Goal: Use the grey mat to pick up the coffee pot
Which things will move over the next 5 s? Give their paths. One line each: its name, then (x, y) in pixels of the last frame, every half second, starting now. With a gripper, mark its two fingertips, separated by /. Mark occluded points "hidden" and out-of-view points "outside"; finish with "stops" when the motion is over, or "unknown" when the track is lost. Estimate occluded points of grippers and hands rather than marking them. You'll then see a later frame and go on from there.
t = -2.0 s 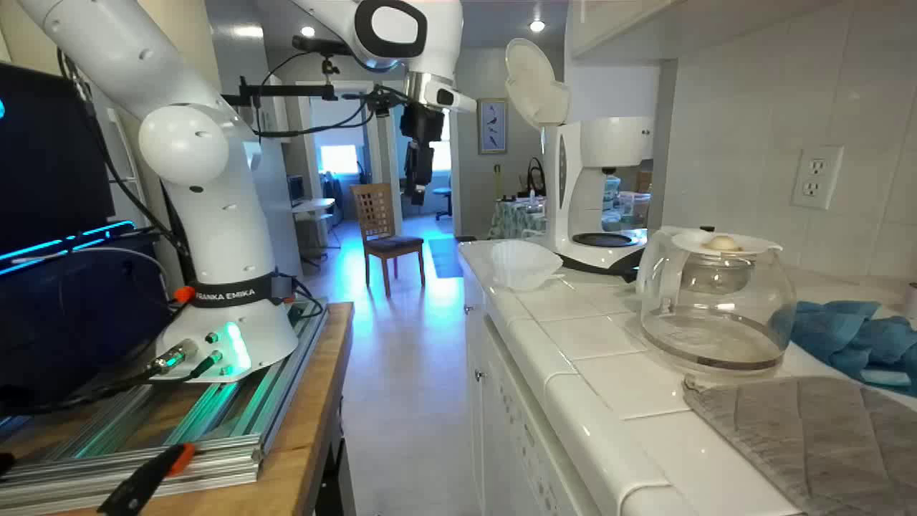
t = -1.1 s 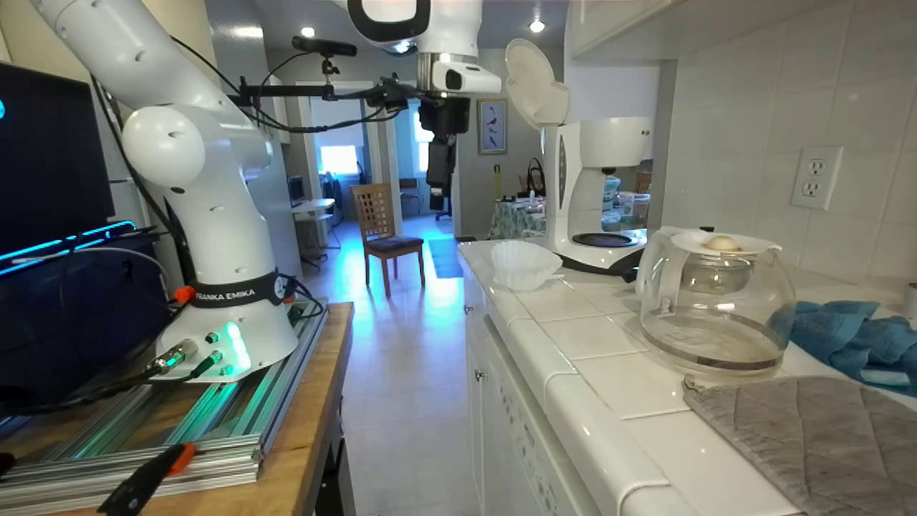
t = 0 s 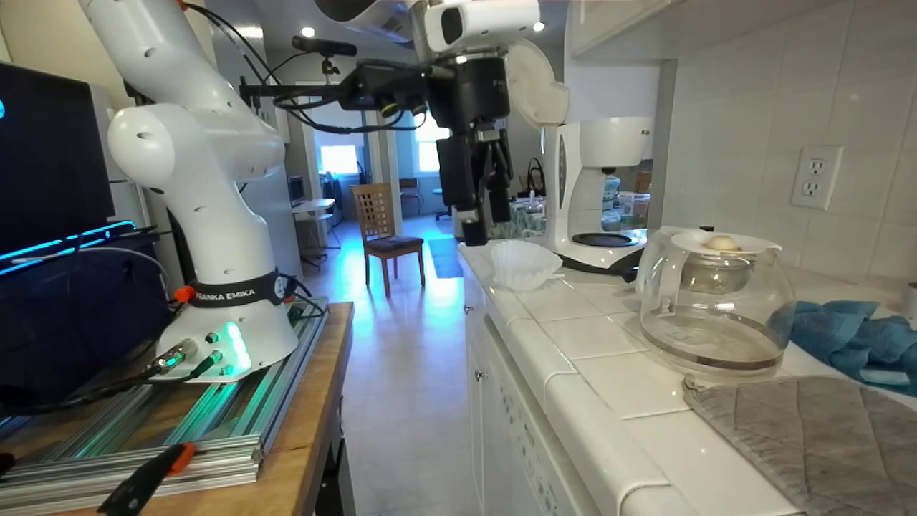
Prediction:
gripper: (478, 244)/(502, 224) (481, 244)/(505, 224) (565, 255)/(598, 229) (668, 311)/(675, 273) (750, 336)/(729, 287) (765, 335)/(742, 286) (856, 368)/(804, 308) (879, 451)/(815, 368) (910, 488)/(830, 397) (910, 508)/(828, 418) (903, 504)/(856, 458)

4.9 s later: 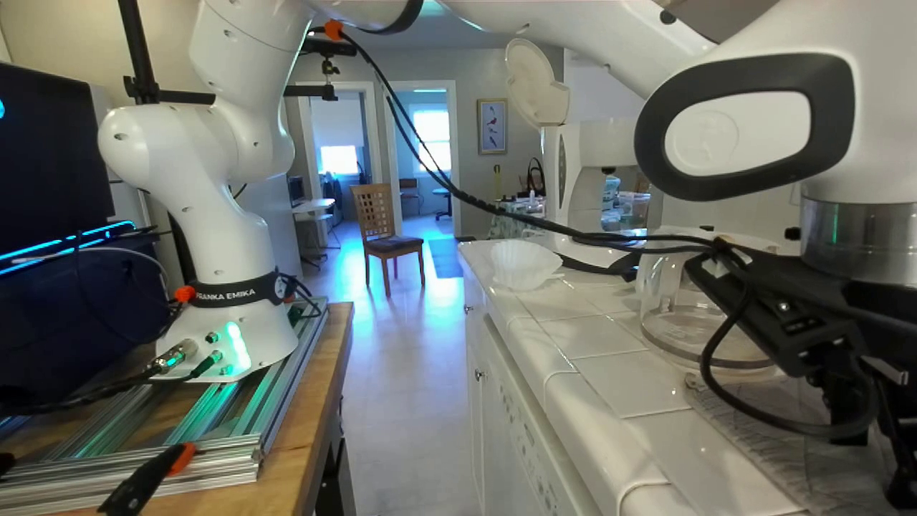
grey quilted mat: (834, 444) (834, 444) (837, 441) (851, 388) (865, 335) (873, 264) (861, 186) (832, 165) (799, 165) (764, 167) (728, 187)
gripper: (906, 512)/(847, 452) (887, 488)/(881, 482) (893, 483)/(892, 482) outside outside outside outside (872, 95)/(870, 96) (810, 123)/(809, 123) (762, 148)/(761, 148) (727, 169)/(726, 170)

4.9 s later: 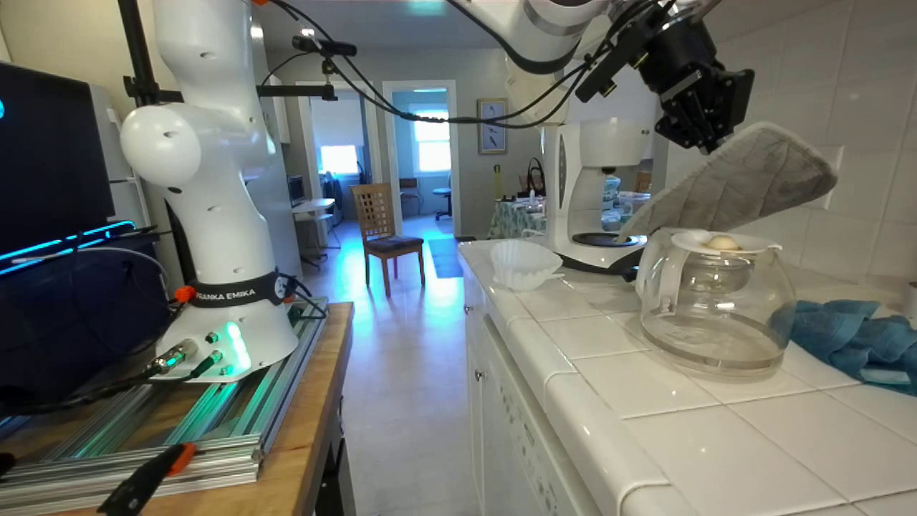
grey quilted mat: (732, 183) (701, 208) (697, 211) (695, 213) (695, 215) (697, 214) (699, 214) (699, 212) (667, 250) (655, 260) (652, 262)
gripper: (731, 167)/(730, 167) (702, 190)/(701, 190) (694, 199)/(693, 199) (700, 191)/(699, 191) (698, 200)/(698, 201) (698, 205)/(698, 205) (701, 196)/(700, 197) (702, 193)/(701, 194) (689, 204)/(683, 210) (696, 186)/(669, 216) (692, 170)/(664, 213)

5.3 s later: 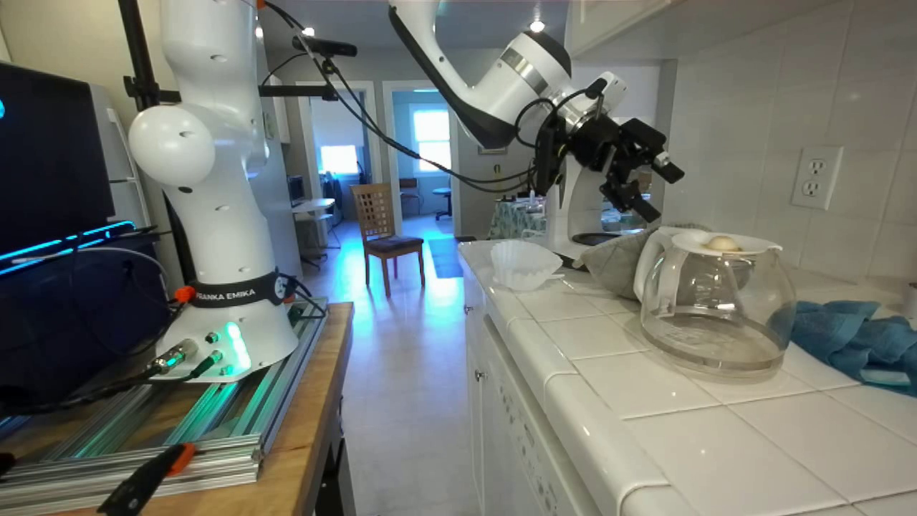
gripper: (678, 178)/(657, 215) (671, 185)/(658, 216) (660, 200)/(653, 226) (659, 200)/(652, 227) (655, 193)/(653, 216) (642, 207)/(646, 226) (640, 226)/(651, 236) (640, 247)/(650, 252) (645, 254)/(656, 258) (659, 266)/(667, 268) (670, 274)/(673, 275)

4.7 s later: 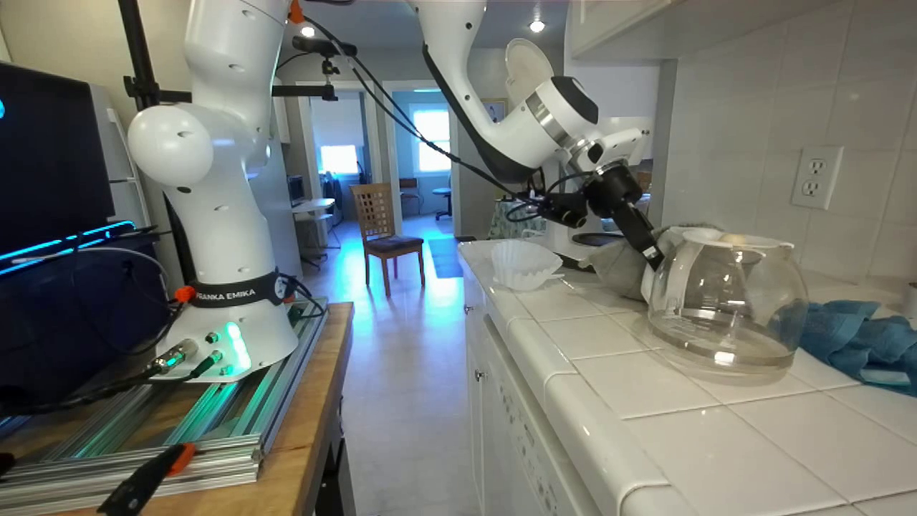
grey quilted mat: (665, 264) (673, 257) (681, 250) (689, 243) (687, 228) (695, 192) (704, 163) (709, 166) (709, 181) (702, 202) (697, 219)
glass coffee pot: (725, 301) (711, 295) (697, 288) (682, 281) (667, 264) (667, 221) (672, 184) (681, 186) (691, 204) (696, 232) (701, 253)
gripper: (666, 270)/(671, 272) (673, 275)/(675, 276) (684, 266)/(684, 266) (683, 247)/(683, 247) (676, 235)/(676, 235) (680, 197)/(680, 197) (681, 164)/(681, 164) (684, 166)/(684, 166) (687, 183)/(687, 183) (685, 205)/(685, 205) (687, 228)/(687, 228)

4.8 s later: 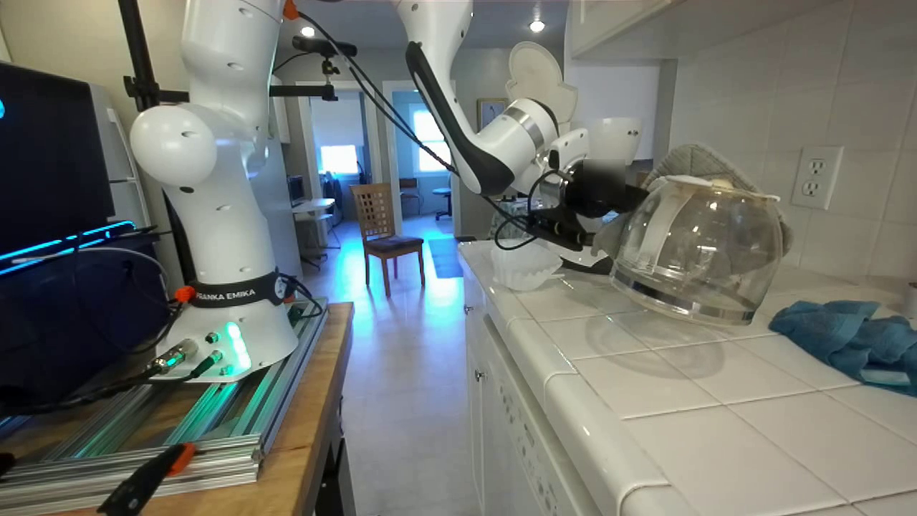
grey quilted mat: (698, 215) (695, 225) (692, 235) (694, 244) (696, 250) (696, 255) (701, 259) (707, 271) (714, 286) (720, 300) (722, 298)
glass coffee pot: (699, 248) (705, 261) (710, 274) (716, 285) (718, 293) (718, 298) (715, 300) (699, 304) (680, 308) (660, 312) (663, 308)
gripper: (686, 220)/(686, 220) (690, 234)/(690, 234) (689, 242)/(689, 242) (694, 249)/(694, 249) (695, 257)/(695, 257) (694, 262)/(694, 262) (696, 260)/(697, 262) (689, 258)/(695, 265) (683, 256)/(692, 264) (682, 262)/(687, 267) (684, 266)/(683, 265)

